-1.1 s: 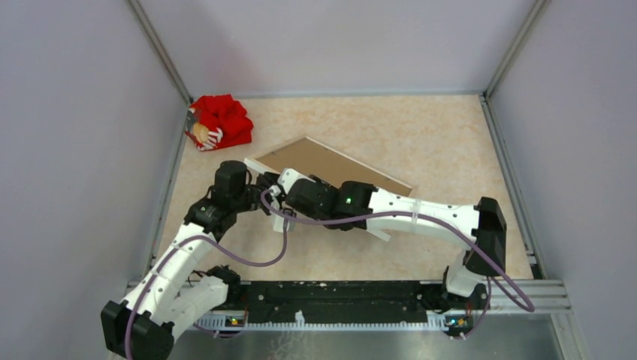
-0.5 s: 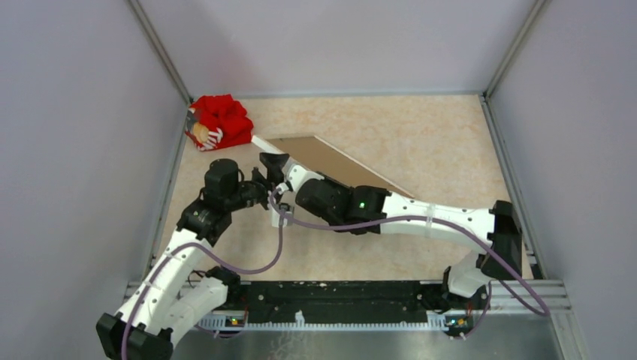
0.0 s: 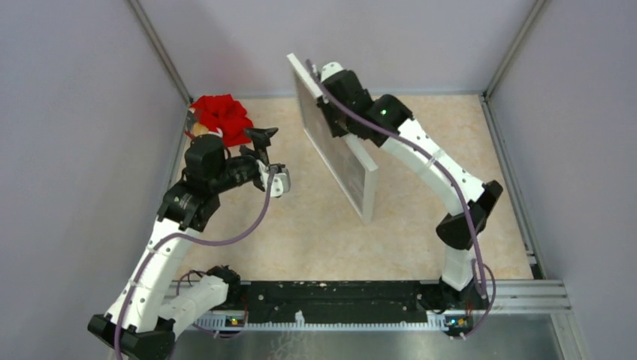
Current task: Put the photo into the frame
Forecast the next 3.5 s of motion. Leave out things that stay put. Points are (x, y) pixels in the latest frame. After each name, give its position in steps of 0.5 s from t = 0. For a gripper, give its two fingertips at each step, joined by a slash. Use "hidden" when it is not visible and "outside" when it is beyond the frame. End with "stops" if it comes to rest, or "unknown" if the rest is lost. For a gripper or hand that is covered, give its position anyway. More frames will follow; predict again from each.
white picture frame with photo: (334, 137) (359, 142) (341, 163) (333, 176) stops
robot's left gripper: (278, 130)/(284, 164) (274, 148)/(283, 177) (262, 160)/(277, 184) (249, 167)/(267, 185) (249, 165)/(269, 179) (246, 180)/(267, 186) (241, 186)/(264, 191) (241, 169)/(265, 175)
robot's right gripper: (333, 124)/(339, 121) (383, 128)/(388, 129) (372, 166)/(376, 169) (372, 180)/(382, 185) (395, 173)/(419, 184) (447, 175)/(473, 189) (448, 171)/(475, 185) (436, 169)/(465, 177)

